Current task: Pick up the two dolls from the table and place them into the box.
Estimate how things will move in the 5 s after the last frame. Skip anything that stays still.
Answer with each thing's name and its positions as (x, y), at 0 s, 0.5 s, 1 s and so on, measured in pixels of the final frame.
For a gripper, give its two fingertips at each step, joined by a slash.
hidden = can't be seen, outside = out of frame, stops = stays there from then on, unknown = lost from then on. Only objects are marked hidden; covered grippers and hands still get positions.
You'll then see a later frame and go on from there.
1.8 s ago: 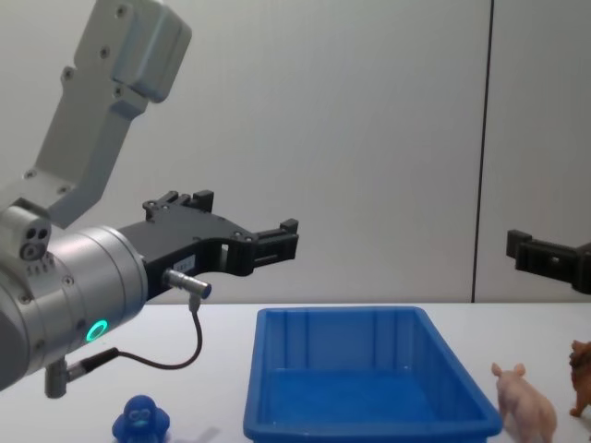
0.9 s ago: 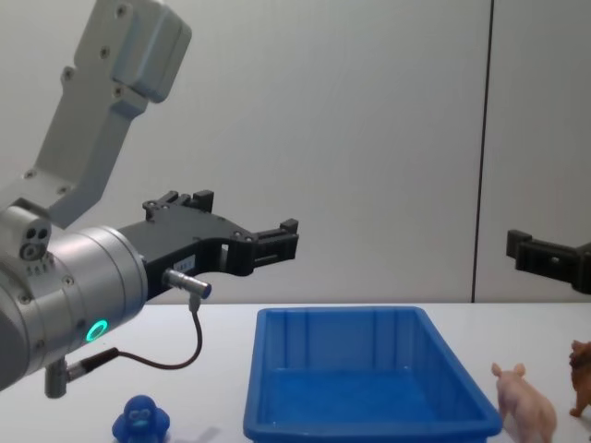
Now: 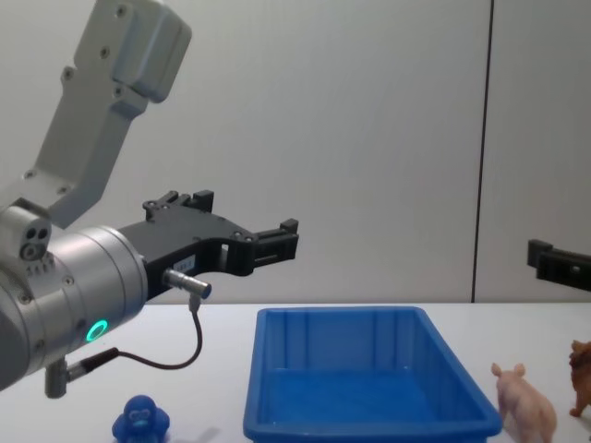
brown toy lion: (584, 380) (584, 380) (584, 380) (584, 380) (584, 380) (585, 380) (580, 349) (569, 298) (472, 349) (395, 391) (391, 394)
robot's right gripper: (534, 254)/outside (569, 284)/outside (589, 329)/outside outside outside outside outside (576, 328)/outside (498, 288)/(516, 284) (397, 293)/(427, 283) (379, 304)/(441, 286)

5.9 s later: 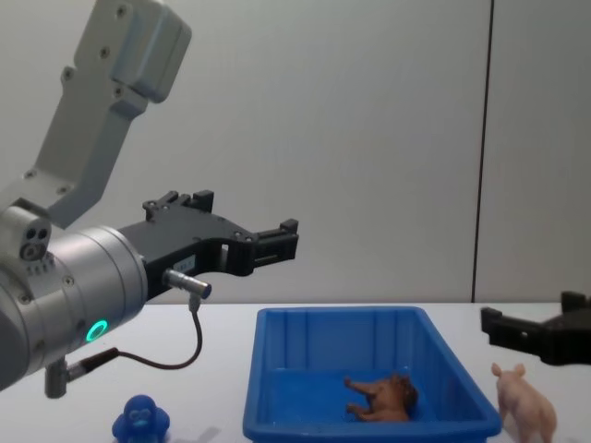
pink toy pig: (525, 405) (525, 405) (524, 405) (521, 395) (514, 372) (463, 374) (401, 381) (378, 410) (375, 418) stops
robot's left gripper: (209, 203)/(288, 231) (209, 203)/(288, 231) (209, 203)/(288, 231) (209, 203)/(288, 231) (209, 203)/(288, 231) (209, 203)/(288, 231) (209, 203)/(288, 231) (209, 203)/(288, 231) (209, 203)/(288, 231) (209, 203)/(288, 231) (193, 213)/(272, 241)
robot's right gripper: (486, 320)/(561, 304) (506, 360)/(583, 344) (502, 400)/(577, 385) (499, 420)/(549, 410) (509, 401)/(537, 396) (475, 331)/(502, 325) (402, 300)/(429, 294) (376, 307)/(432, 294) (428, 299)/(499, 287) (478, 296)/(554, 285) (495, 294)/(573, 284)

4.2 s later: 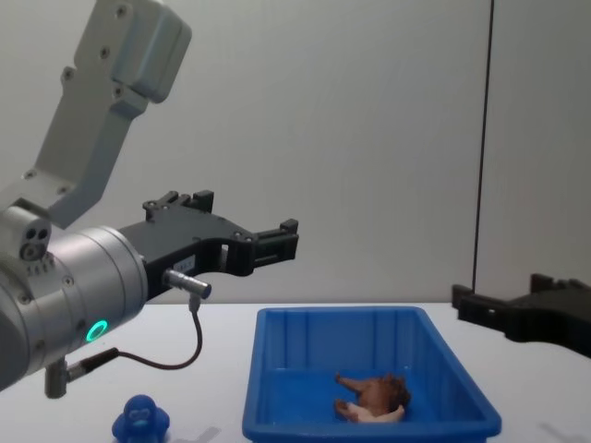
blue toy gorilla: (140, 423) (140, 423) (140, 423) (140, 423) (140, 423) (140, 423) (142, 423) (149, 422) (183, 353) (218, 285) (295, 276)
robot's left gripper: (209, 203)/(288, 231) (208, 204)/(287, 232) (177, 227)/(256, 255) (137, 270)/(216, 295) (112, 320)/(191, 341) (107, 369)/(182, 392) (123, 402)/(168, 417) (138, 409)/(158, 417) (158, 350)/(174, 356) (210, 273)/(223, 277) (279, 230)/(304, 238)
robot's right gripper: (454, 297)/(528, 286) (488, 295)/(564, 285) (498, 294)/(575, 284) stops

